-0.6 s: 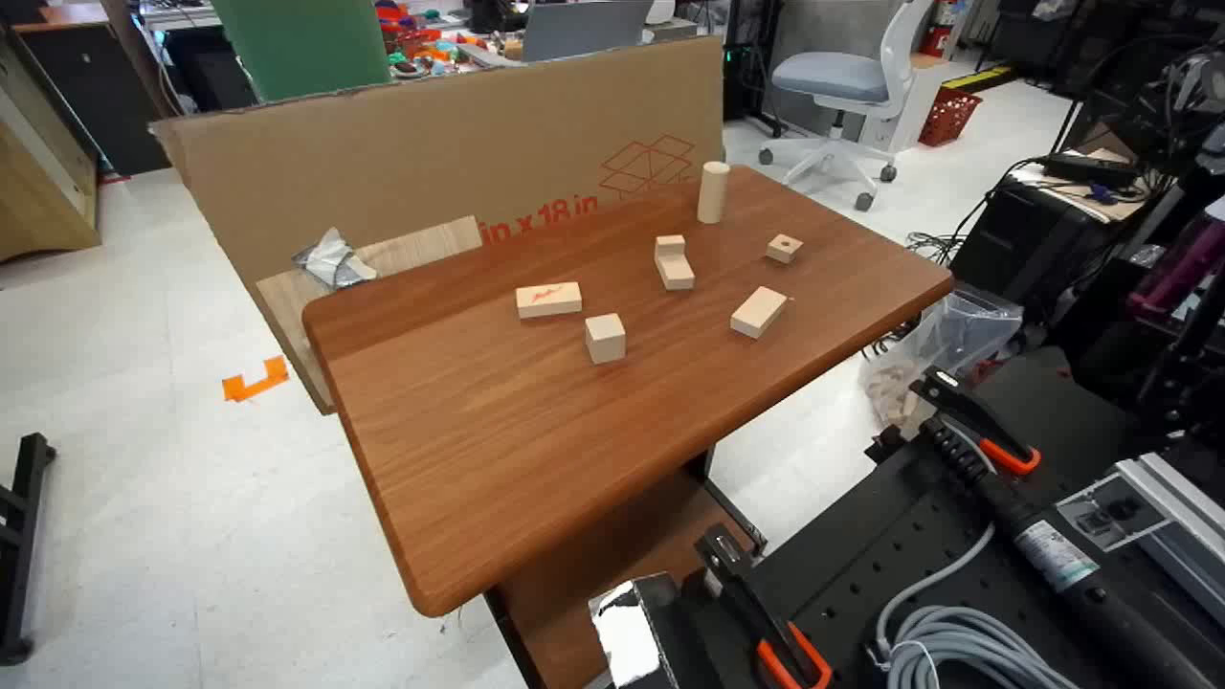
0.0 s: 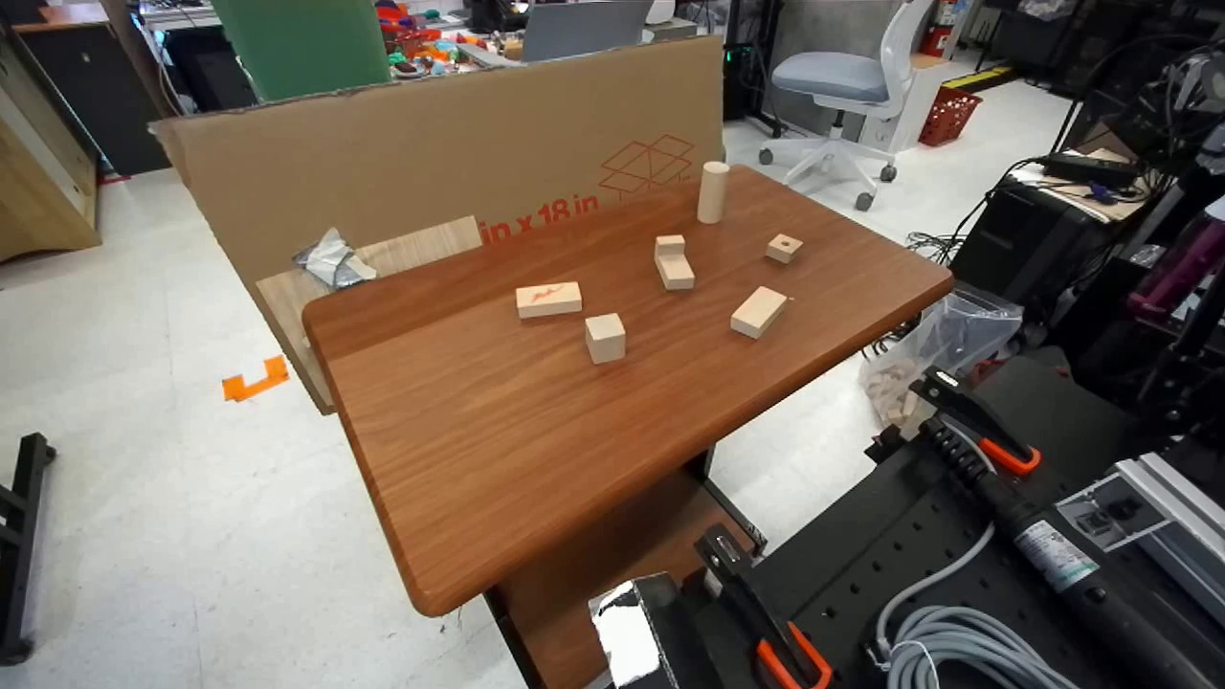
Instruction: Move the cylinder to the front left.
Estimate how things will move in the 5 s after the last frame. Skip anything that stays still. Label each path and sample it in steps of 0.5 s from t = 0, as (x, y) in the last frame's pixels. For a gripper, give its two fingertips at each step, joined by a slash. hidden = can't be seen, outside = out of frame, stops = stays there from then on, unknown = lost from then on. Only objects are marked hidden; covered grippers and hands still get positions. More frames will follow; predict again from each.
wooden cylinder: (712, 191) (712, 191) (712, 191) (712, 191) (712, 191) (712, 191) (709, 191) (698, 183) (654, 183) (604, 222) (585, 287)
gripper: (996, 7)/outside outside (809, 6)/(735, 7) (769, 72)/(703, 85) (762, 126)/(701, 144) (754, 158)/(698, 178) (723, 180)/(694, 191) (713, 171)/(691, 179) (672, 154)/(647, 162) (602, 201)/(575, 215) (594, 263)/(568, 284)

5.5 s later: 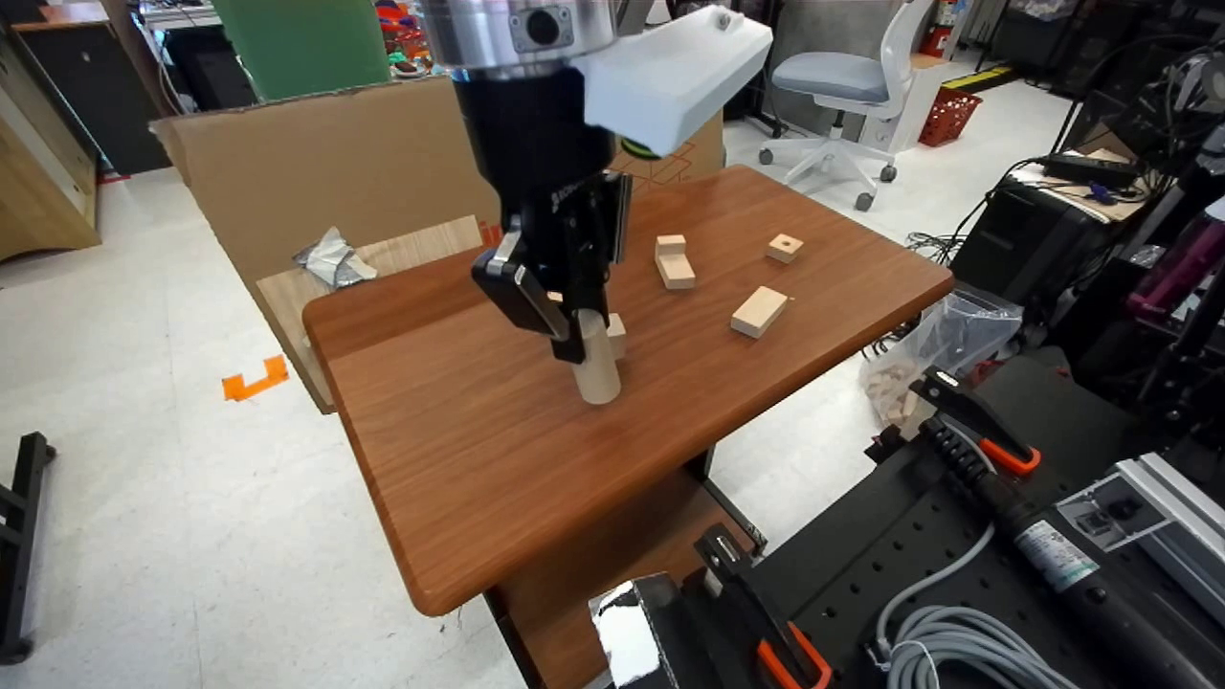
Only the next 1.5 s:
wooden cylinder: (591, 356) (591, 390) stops
gripper: (593, 327)/(572, 356) (588, 361)/(571, 393) (587, 359)/(568, 397) (595, 332)/(554, 413)

